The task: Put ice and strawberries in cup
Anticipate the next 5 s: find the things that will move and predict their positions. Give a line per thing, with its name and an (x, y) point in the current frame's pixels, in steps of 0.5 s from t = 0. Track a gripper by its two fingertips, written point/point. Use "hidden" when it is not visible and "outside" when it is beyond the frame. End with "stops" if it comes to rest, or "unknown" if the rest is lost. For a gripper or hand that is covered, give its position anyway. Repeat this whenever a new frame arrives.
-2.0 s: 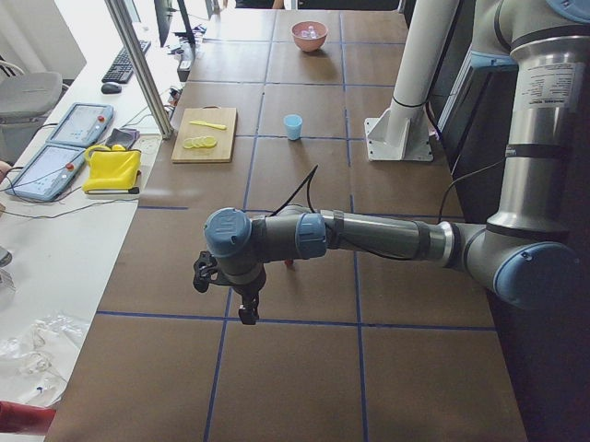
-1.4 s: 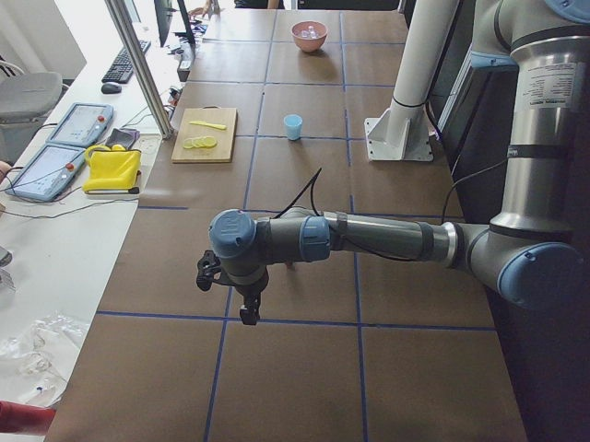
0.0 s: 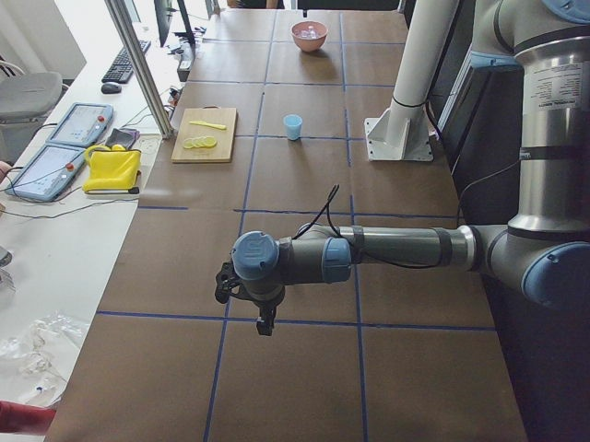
clear ice cube: (310, 35) (310, 35) (310, 35) (310, 35) (310, 35) (310, 35) (309, 34) (307, 33) (305, 34) (296, 49) (288, 82)
left gripper: (265, 334)/(267, 310) (265, 333)/(267, 310) (265, 332)/(267, 308) (264, 331)/(267, 307) (264, 330)/(267, 306) (264, 329)/(267, 305) (263, 328)/(266, 304) (263, 326)/(266, 302) (263, 323)/(266, 300) stops
right gripper: (304, 18)/(306, 15) (308, 27)/(311, 23) (310, 32)/(314, 28) (310, 34)/(315, 31) (309, 34)/(314, 33) (308, 35)/(313, 35) (307, 34)/(312, 35) (305, 33)/(310, 33) (303, 34)/(308, 33) (292, 50)/(299, 49) (285, 82)/(292, 81)

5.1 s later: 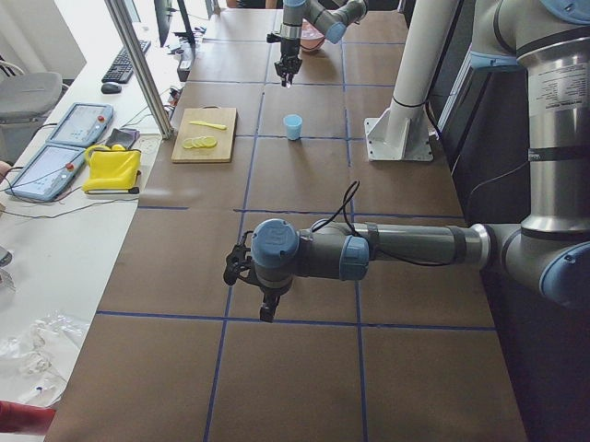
clear ice cube: (288, 85) (292, 101) (295, 111) hidden hidden hidden hidden hidden hidden hidden hidden
left gripper: (266, 321)/(269, 298) (266, 320)/(269, 297) (266, 318)/(269, 295) (266, 318)/(269, 295) (266, 318)/(269, 295) (267, 316)/(270, 293) (269, 312)/(272, 290) (271, 306)/(274, 284) (273, 299)/(275, 278) (274, 295)/(277, 273) (274, 294)/(277, 273)
right gripper: (284, 86)/(291, 84) (288, 102)/(296, 100) (290, 106)/(298, 104) (287, 87)/(296, 85) (283, 68)/(294, 65) (289, 46)/(299, 42) (294, 29)/(304, 25) (294, 24)/(306, 20) (293, 19)/(308, 16) stops

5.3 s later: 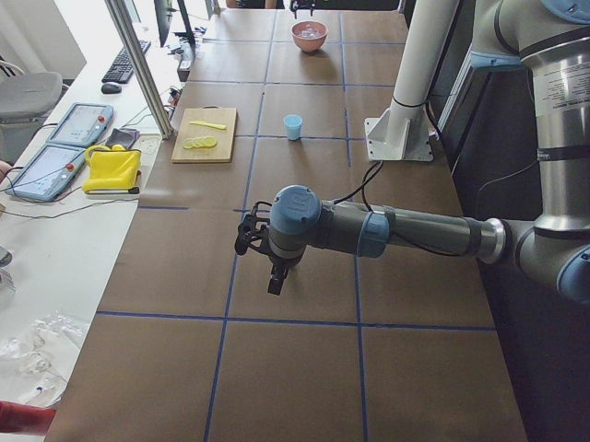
clear ice cube: (310, 29) (310, 29) (310, 29) (310, 29) (310, 29) (309, 29) (308, 25) (307, 22) (301, 19) (294, 31) (290, 43)
right gripper: (295, 18)/(312, 16) (298, 22)/(313, 19) (301, 25)/(315, 22) (302, 27)/(315, 24) (303, 28)/(315, 26) (304, 29)/(314, 27) (304, 26)/(312, 24) (303, 23)/(310, 21) (298, 20)/(304, 19) (291, 32)/(297, 30) (286, 56)/(293, 54)

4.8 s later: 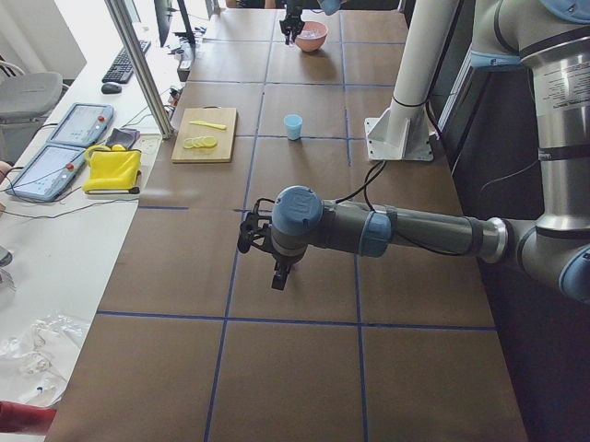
right gripper: (287, 44)/(293, 42) (286, 69)/(294, 67) (285, 94)/(294, 92) (285, 110)/(295, 107) (284, 85)/(295, 82) (284, 61)/(294, 56) (290, 46)/(297, 41) (298, 35)/(303, 30) (305, 26)/(307, 22) (307, 30)/(309, 27) (308, 35)/(311, 32)

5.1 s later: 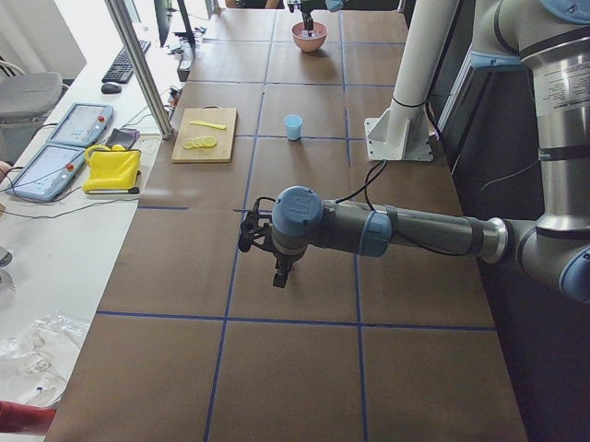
clear ice cube: (308, 34) (308, 34) (305, 29) (301, 26) (298, 46) (296, 67) (296, 85) (297, 103) (298, 118) hidden hidden
right gripper: (308, 35)/(312, 32) (307, 35)/(310, 33) (304, 30)/(307, 28) (300, 27)/(303, 25) (297, 48)/(301, 46) (294, 69)/(299, 67) (294, 87)/(299, 85) (296, 104)/(300, 102) (296, 118)/(301, 116) (292, 113)/(299, 110) (289, 102)/(297, 98)

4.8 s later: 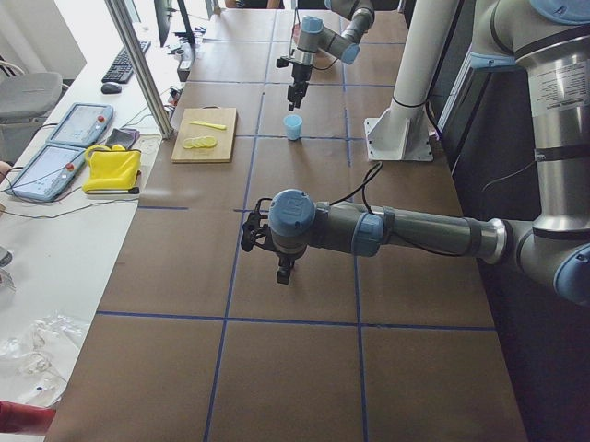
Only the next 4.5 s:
left gripper: (282, 283)/(284, 262) (280, 280)/(282, 260) (279, 277)/(281, 258) (285, 274)/(286, 256) (288, 272)/(289, 256) (288, 269)/(289, 256) (285, 260)/(286, 251) (282, 241)/(283, 235) (288, 181)/(288, 176) (293, 122)/(293, 118)
right gripper: (290, 110)/(298, 107) (287, 91)/(296, 88) (284, 72)/(294, 70) (282, 67)/(293, 65) (282, 67)/(293, 65) (282, 67)/(293, 65) (282, 66)/(293, 64) (282, 64)/(292, 63) (283, 61)/(293, 59) (285, 57)/(294, 55)

